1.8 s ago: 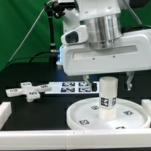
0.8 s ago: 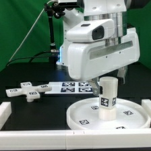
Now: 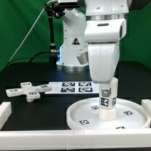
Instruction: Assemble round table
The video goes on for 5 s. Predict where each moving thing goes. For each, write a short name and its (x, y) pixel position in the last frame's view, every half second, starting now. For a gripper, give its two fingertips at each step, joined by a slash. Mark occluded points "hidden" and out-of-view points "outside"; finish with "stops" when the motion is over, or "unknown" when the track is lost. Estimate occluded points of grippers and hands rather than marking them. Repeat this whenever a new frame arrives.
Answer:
gripper: (107, 95)/(110, 86) (110, 96)/(107, 86) (110, 94)/(108, 87) (109, 94)/(109, 87) (101, 93)/(110, 88) (99, 93)/(113, 89) (98, 91)/(116, 90) (98, 91)/(116, 91) (102, 90)/(114, 93) (106, 89)/(113, 94) (107, 88)/(116, 94)

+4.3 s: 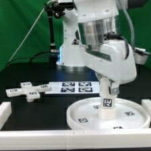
gripper: (105, 89)/(113, 94) (107, 89)/(113, 94) (104, 88)/(122, 93) (100, 90)/(125, 91) (98, 91)/(126, 88) (98, 93)/(124, 87) (101, 96)/(119, 87) (104, 97)/(111, 87) (112, 98)/(109, 87) (113, 98)/(104, 88) (111, 96)/(105, 90)

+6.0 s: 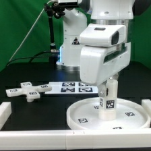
gripper: (104, 96)/(111, 90) (102, 95)/(114, 91) (100, 94)/(116, 92) (99, 93)/(117, 93) (100, 92)/(116, 94) (102, 91)/(116, 95) (107, 91)/(112, 96) (108, 90)/(111, 97) (108, 89)/(122, 96) (102, 92)/(126, 94) (97, 94)/(124, 93)

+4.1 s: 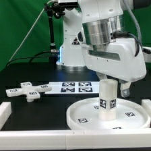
gripper: (107, 89)/(123, 96) (101, 92)/(126, 94) (96, 94)/(124, 92) (98, 96)/(125, 90) (100, 97)/(121, 90) (105, 98)/(115, 89) (106, 99)/(111, 89) (106, 97)/(109, 91) (103, 97)/(112, 91) (102, 96)/(115, 92) (100, 95)/(117, 93)

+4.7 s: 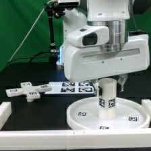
white cylindrical table leg: (108, 96) (108, 96) (108, 97) (108, 97) (108, 97) (108, 97) (106, 97) (105, 97) stops
white round tabletop: (108, 116) (108, 117) (108, 117) (108, 117) (108, 117) (108, 117) (106, 117) (105, 117) stops
gripper: (101, 95)/(116, 92) (99, 95)/(117, 93) (99, 94)/(116, 95) (99, 93)/(114, 96) (96, 92)/(119, 97) (94, 89)/(121, 90) (92, 88)/(119, 88) (78, 85)/(104, 83) (58, 84)/(83, 80) (49, 82)/(73, 79) (29, 80)/(52, 79)

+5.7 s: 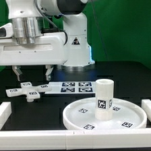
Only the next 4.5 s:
gripper: (23, 81)/(45, 81) (19, 80)/(40, 81) (17, 84)/(38, 85) (18, 85)/(38, 86) (19, 86)/(39, 87) (18, 87)/(38, 88) (19, 89)/(39, 90) (19, 89)/(39, 90) (20, 91)/(39, 92) (23, 91)/(36, 92)

